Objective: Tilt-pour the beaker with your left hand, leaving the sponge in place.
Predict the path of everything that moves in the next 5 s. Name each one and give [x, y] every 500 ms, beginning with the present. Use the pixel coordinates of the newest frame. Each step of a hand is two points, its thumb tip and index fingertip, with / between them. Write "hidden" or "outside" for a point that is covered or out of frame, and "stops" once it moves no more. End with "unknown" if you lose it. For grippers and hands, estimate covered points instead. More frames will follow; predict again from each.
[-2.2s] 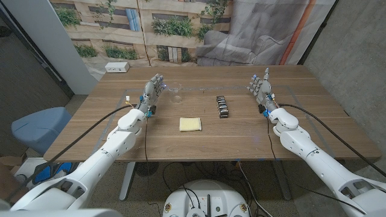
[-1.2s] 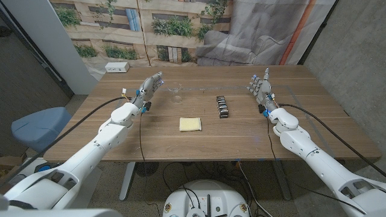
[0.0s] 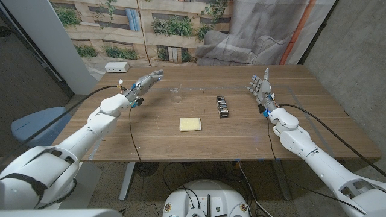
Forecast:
left hand: [162, 78]/[162, 71] [163, 80]/[163, 71] [164, 83]/[164, 72] [165, 87]/[164, 76] [166, 90]/[165, 79] [169, 92]/[168, 81] [173, 94]/[171, 83] [176, 95]/[174, 85] [178, 96]/[177, 86] [179, 98]/[178, 88] [180, 99]/[179, 90]

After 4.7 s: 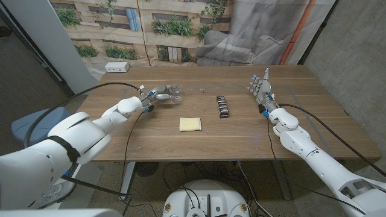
clear beaker: [177, 94] [177, 94] [175, 93] [172, 94] [175, 92] [176, 91] [175, 92] [173, 93] [172, 95] [171, 97] [170, 100]
left hand: [180, 98]/[179, 89] [180, 99]/[179, 90] [179, 98]/[177, 89] [175, 100]/[172, 90] [178, 98]/[175, 89] [179, 98]/[176, 88] [176, 98]/[174, 88] [174, 99]/[173, 88] [172, 99]/[173, 89] [170, 101]/[173, 91] [168, 102]/[172, 94]

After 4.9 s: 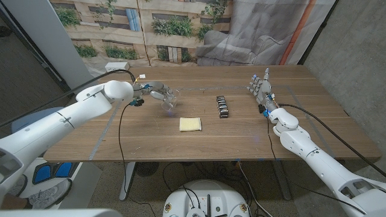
clear beaker: [170, 100] [169, 101] [167, 101] [164, 101] [161, 105] [157, 109] [155, 110] [156, 109] [158, 107] [162, 104] [166, 102]
left hand: [168, 102]/[172, 94] [167, 102]/[171, 96] [165, 102]/[169, 96] [163, 102]/[167, 96] [159, 105]/[163, 101] [156, 109]/[159, 105] [154, 110]/[157, 107] [154, 110]/[157, 106] [156, 107]/[160, 103] [161, 104]/[165, 99] [165, 103]/[168, 97]

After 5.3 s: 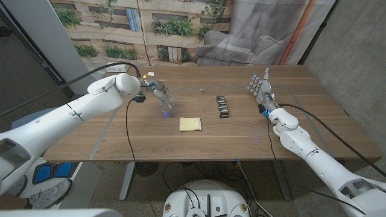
left hand: [167, 103]/[170, 96] [169, 102]/[171, 94] [170, 102]/[170, 93] [172, 102]/[169, 92] [173, 104]/[168, 94] [172, 109]/[166, 98] [171, 112]/[165, 102] [171, 113]/[166, 104] stops

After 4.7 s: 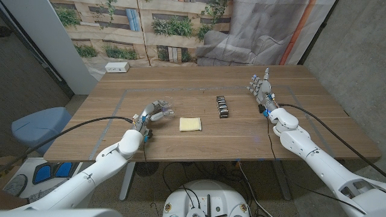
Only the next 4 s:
left hand: [173, 112]/[168, 104] [174, 111]/[169, 104] [174, 110]/[169, 103] [174, 109]/[168, 101] [175, 109]/[168, 100] [175, 110]/[167, 98] [176, 107]/[165, 95] [172, 103]/[162, 91] [168, 99]/[159, 88]

